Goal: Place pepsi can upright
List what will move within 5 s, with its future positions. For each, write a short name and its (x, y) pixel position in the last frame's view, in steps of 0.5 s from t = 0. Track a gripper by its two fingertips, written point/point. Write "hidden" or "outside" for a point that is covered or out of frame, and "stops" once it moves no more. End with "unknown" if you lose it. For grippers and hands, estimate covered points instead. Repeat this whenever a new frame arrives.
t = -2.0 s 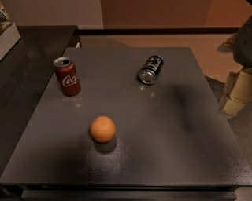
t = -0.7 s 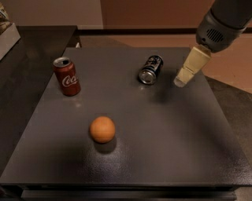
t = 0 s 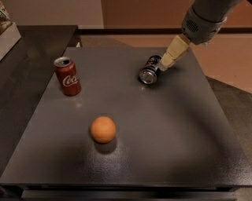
robot gripper: (161, 69)/(206, 45) (154, 62)/(207, 46) (151, 58)/(207, 48) (148, 56)/(204, 49) (144, 54)/(198, 52) (140, 54)/(193, 57) (136, 55)/(187, 63) (134, 58)/(183, 67) (136, 64)/(174, 72) (141, 69)/(163, 74) (143, 65)/(164, 70)

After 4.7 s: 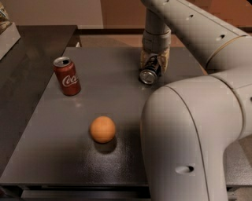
blue pepsi can: (152, 70) (154, 64) (155, 59) (156, 55) (157, 51) (156, 43) stops
robot gripper: (142, 69)/(163, 74) (143, 63)/(164, 68) (144, 58)/(165, 61) (145, 53)/(166, 55) (146, 49)/(167, 49) (145, 40)/(159, 38) (145, 38)/(155, 34) (146, 38)/(154, 35) (145, 38)/(154, 35) (145, 39)/(153, 35) (147, 41)/(154, 35)

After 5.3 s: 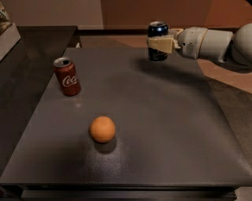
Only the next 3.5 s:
blue pepsi can: (158, 41) (158, 45) (159, 49) (159, 52) (159, 54) (159, 56) (160, 57) (161, 59)
robot gripper: (148, 42)/(155, 35) (148, 47)/(156, 38) (149, 51)/(156, 42) (149, 54)/(157, 44) (149, 55)/(157, 46) (150, 56)/(158, 47) (150, 57)/(159, 49) (152, 58)/(159, 50)

